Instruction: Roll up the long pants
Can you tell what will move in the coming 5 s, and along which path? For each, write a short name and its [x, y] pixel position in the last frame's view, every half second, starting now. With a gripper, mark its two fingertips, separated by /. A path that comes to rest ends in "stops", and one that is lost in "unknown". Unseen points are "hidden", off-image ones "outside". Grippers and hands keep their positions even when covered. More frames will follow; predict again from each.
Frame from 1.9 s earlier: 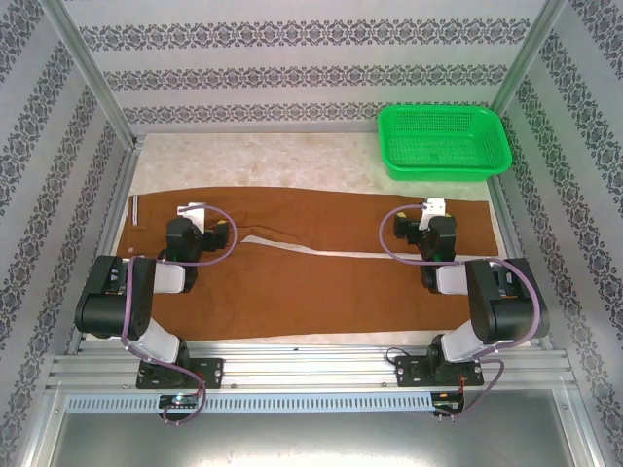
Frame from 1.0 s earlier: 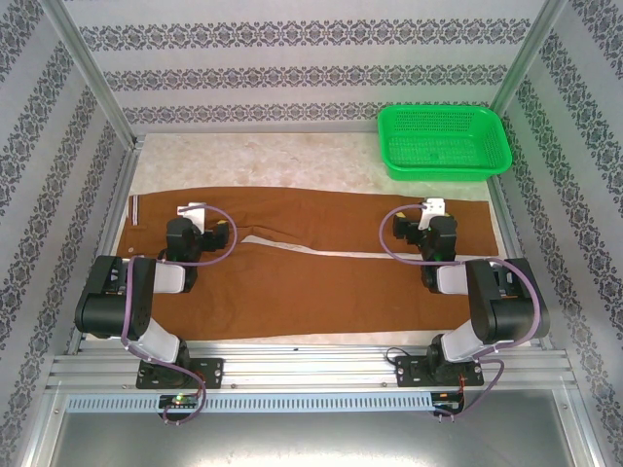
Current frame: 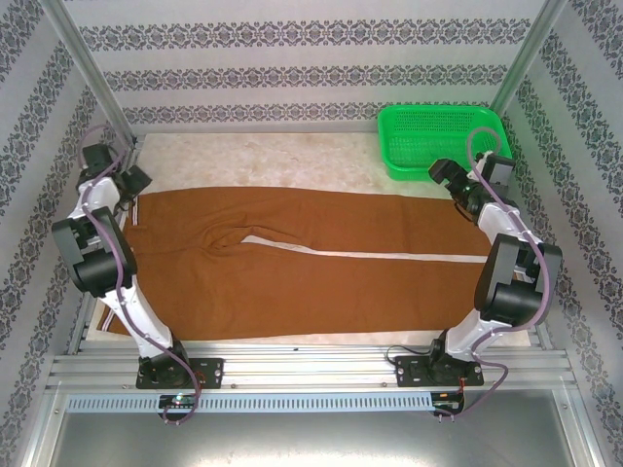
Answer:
brown long pants: [304, 265] [304, 265] [304, 268] [304, 269] [304, 268] [304, 267] [305, 267] [307, 267] [305, 270] [297, 278] [292, 282]
robot's left gripper: [120, 204]/[143, 182] [127, 215]/[149, 194] [141, 209]/[141, 209] [133, 216]/[134, 215] [147, 202]/[147, 201] [147, 202]/[147, 201] [130, 159]/[131, 158] [111, 174]/[112, 173] [102, 259]/[102, 258] [74, 263]/[70, 226] [150, 177]/[150, 177]
robot's right gripper: [435, 168]/[455, 188] [425, 175]/[447, 194] [451, 176]/[474, 198] [463, 202]/[490, 221] [458, 218]/[486, 234] [466, 225]/[466, 226] [480, 182]/[481, 183] [489, 197]/[490, 198] [504, 259]/[505, 260] [500, 249]/[513, 285] [410, 185]/[410, 185]

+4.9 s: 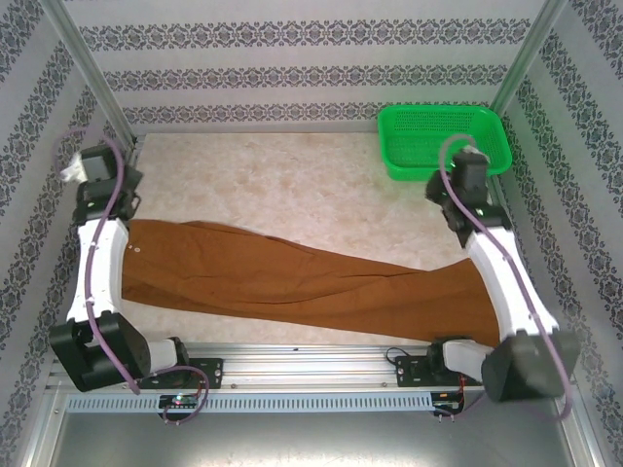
brown long pants: [292, 282] [292, 282] [292, 282] [289, 258] [287, 248] [287, 248] [287, 248] [290, 249] [291, 248] [288, 247] [285, 246]
robot's left gripper: [118, 181]/[121, 175] [223, 241]/[223, 241] [233, 266]/[233, 266] [231, 240]/[231, 240] [227, 210]/[230, 209] [244, 230]/[245, 230] [245, 231]/[245, 231] [245, 231]/[245, 231] [248, 227]/[248, 227] [247, 226]/[248, 226] [232, 232]/[232, 232]
robot's right gripper: [438, 180]/[446, 185] [344, 266]/[344, 266] [355, 298]/[355, 298] [361, 243]/[361, 243] [427, 194]/[450, 206] [437, 215]/[456, 230] [453, 219]/[454, 220] [437, 251]/[460, 265] [457, 250]/[476, 266] [459, 264]/[459, 265] [497, 221]/[498, 222]

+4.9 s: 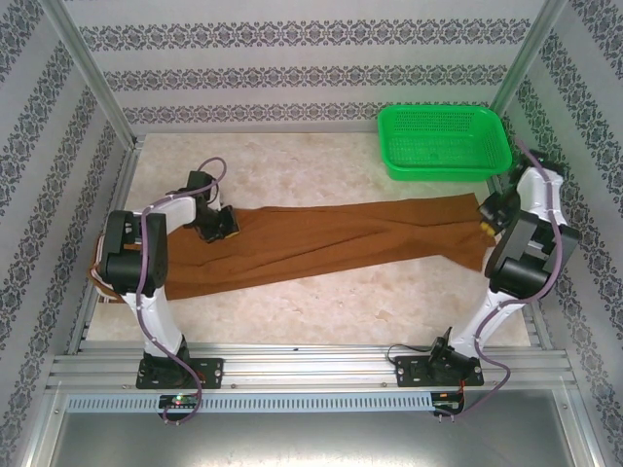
robot's left gripper: [236, 232]/[236, 232] [231, 232]/[231, 232] [231, 232]/[231, 232] [225, 235]/[225, 235] [184, 231]/[195, 225] [187, 264]/[187, 264] [173, 267]/[173, 267] [171, 246]/[171, 245] [170, 241]/[171, 241] stops
robot's right gripper: [487, 231]/[488, 232] [497, 217]/[498, 217] [488, 178]/[488, 179] [485, 236]/[502, 246] [473, 201]/[496, 219] [441, 208]/[441, 208] [443, 226]/[444, 227] [450, 262]/[451, 262] [463, 264]/[491, 284] [471, 269]/[472, 270] [471, 254]/[484, 264]

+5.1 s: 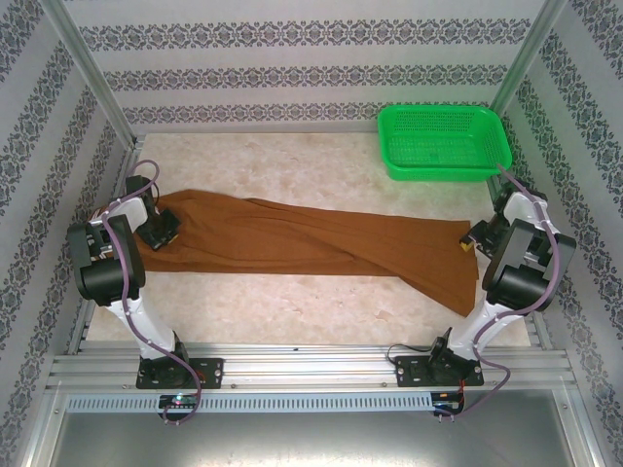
brown long pants: [284, 241] [284, 240] [284, 239] [284, 238] [283, 236] [282, 234] [278, 235] [275, 236] [270, 232] [261, 225] [257, 222]
robot's left gripper: [173, 237]/[174, 237] [174, 237]/[174, 237] [174, 235]/[175, 235] [175, 234]/[175, 234] [175, 233]/[176, 233] [176, 232]/[176, 232] [157, 234]/[173, 219] [137, 253]/[154, 238] [130, 259]/[154, 240] [132, 222]/[133, 222] [124, 146]/[124, 146]
robot's right gripper: [468, 250]/[488, 267] [462, 258]/[477, 268] [470, 249]/[483, 258] [465, 258]/[478, 267] [469, 263]/[470, 263] [484, 231]/[485, 232] [471, 215]/[491, 224] [383, 228]/[391, 230] [365, 244]/[373, 246] stops

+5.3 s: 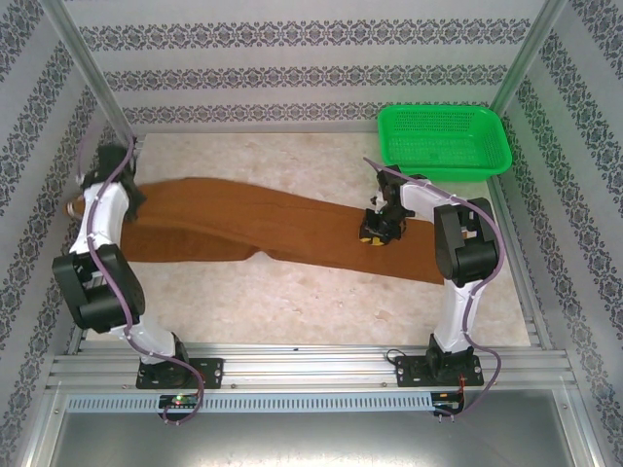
brown long pants: [265, 227] [272, 236] [273, 236] [273, 236] [273, 236] [279, 237] [294, 239] [279, 239] [267, 239] [269, 239] [260, 239]
robot's left gripper: [118, 213]/[119, 213] [126, 217]/[135, 206] [165, 240]/[165, 240] [163, 237]/[164, 237] [168, 219]/[168, 219] [174, 222]/[174, 222] [186, 221]/[186, 221] [186, 225]/[192, 221] [203, 230]/[220, 217] [233, 238]/[234, 237] [205, 214]/[206, 214]
robot's right gripper: [364, 240]/[371, 243] [377, 240]/[388, 242] [410, 250]/[411, 250] [443, 253]/[461, 257] [439, 260]/[467, 281] [469, 269]/[470, 269] [451, 200]/[453, 201] [265, 225]/[268, 224] [282, 225]/[315, 225] [303, 230]/[335, 232] [315, 228]/[346, 233]

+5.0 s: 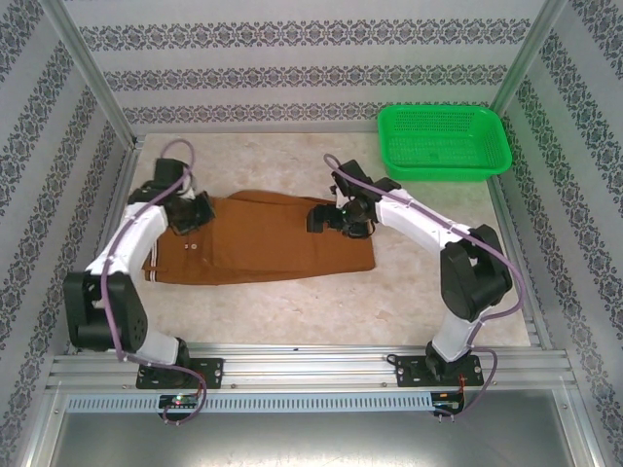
brown long pants: [261, 239] [245, 240] [247, 240] [281, 230] [311, 219] [311, 222] [311, 224] [311, 224] [311, 224] [311, 218] [308, 214]
robot's left gripper: [211, 217]/[211, 217] [137, 238]/[157, 223] [195, 239]/[199, 237] [249, 198]/[249, 198] [303, 178]/[304, 178] [280, 132]/[311, 132] [297, 237]/[313, 257] [305, 287]/[315, 320] [307, 277]/[316, 298] [322, 281]/[323, 282] [316, 274]/[317, 274]
robot's right gripper: [313, 229]/[344, 234] [327, 218]/[357, 225] [325, 221]/[344, 223] [357, 269]/[357, 269] [343, 283]/[344, 283] [332, 278]/[367, 274] [376, 249]/[411, 256] [372, 252]/[406, 259] [373, 258]/[407, 265] [373, 259]/[402, 266] [371, 252]/[396, 258]

